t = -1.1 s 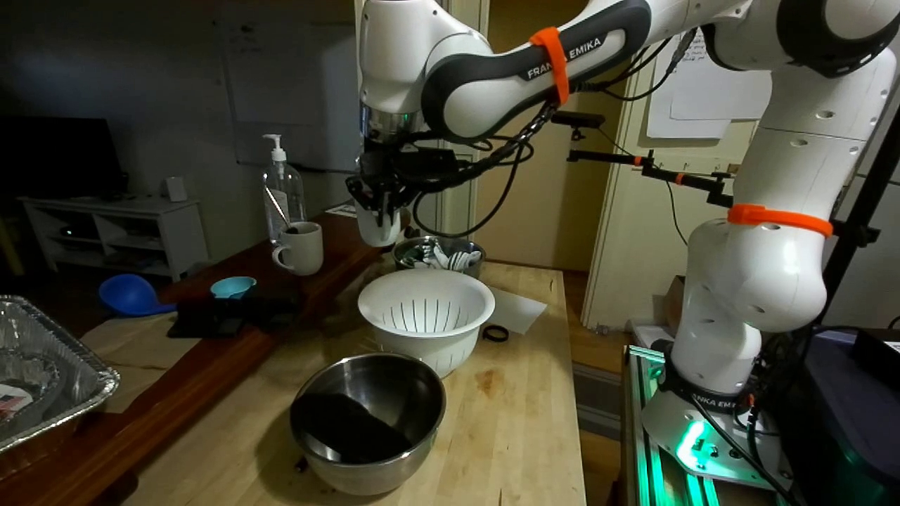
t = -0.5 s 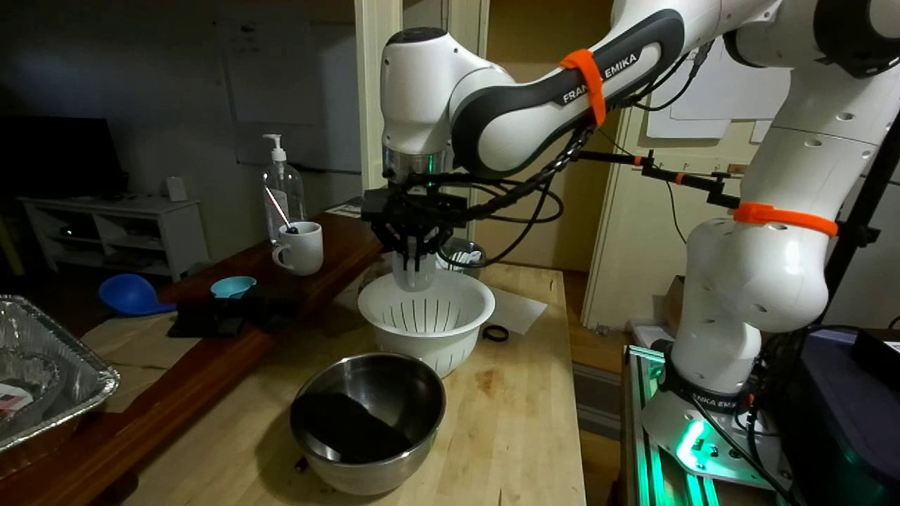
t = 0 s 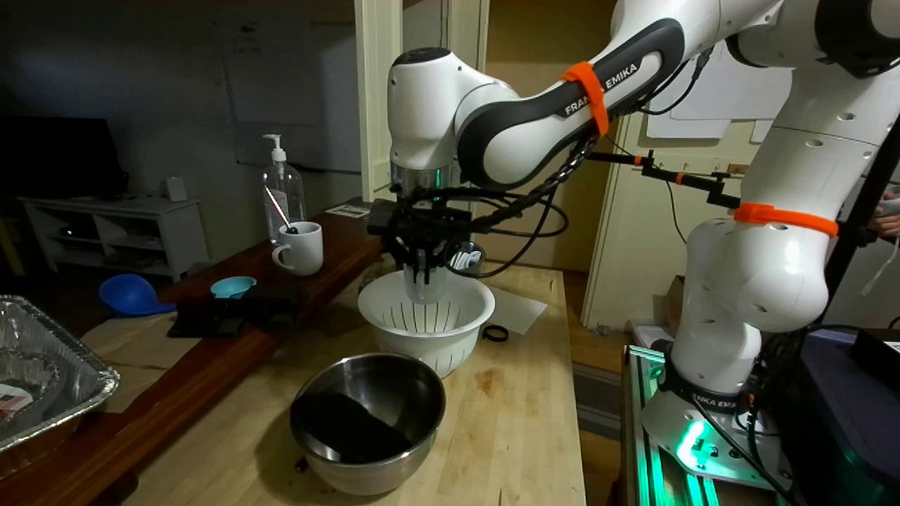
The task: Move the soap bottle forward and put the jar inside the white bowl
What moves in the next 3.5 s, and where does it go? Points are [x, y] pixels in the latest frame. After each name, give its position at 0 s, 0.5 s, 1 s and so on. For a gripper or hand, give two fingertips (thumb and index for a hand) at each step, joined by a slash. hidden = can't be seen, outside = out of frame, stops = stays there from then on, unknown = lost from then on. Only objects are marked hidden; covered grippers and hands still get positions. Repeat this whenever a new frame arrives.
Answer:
clear plastic jar: [425, 281] [423, 306] hidden hidden hidden hidden hidden hidden
human hand: [880, 207]/[870, 225] [880, 213]/[869, 230] [880, 223]/[868, 240] [879, 233]/[866, 250] [875, 230]/[864, 249] [876, 222]/[866, 236] [879, 214]/[869, 230] [882, 203]/[872, 218]
gripper: [426, 279]/[418, 279] [422, 305]/[414, 305] [426, 322]/[419, 322] [416, 321]/[408, 321] [405, 335]/[398, 334] [404, 349]/[397, 348] [417, 352]/[409, 350] [433, 350]/[401, 344]

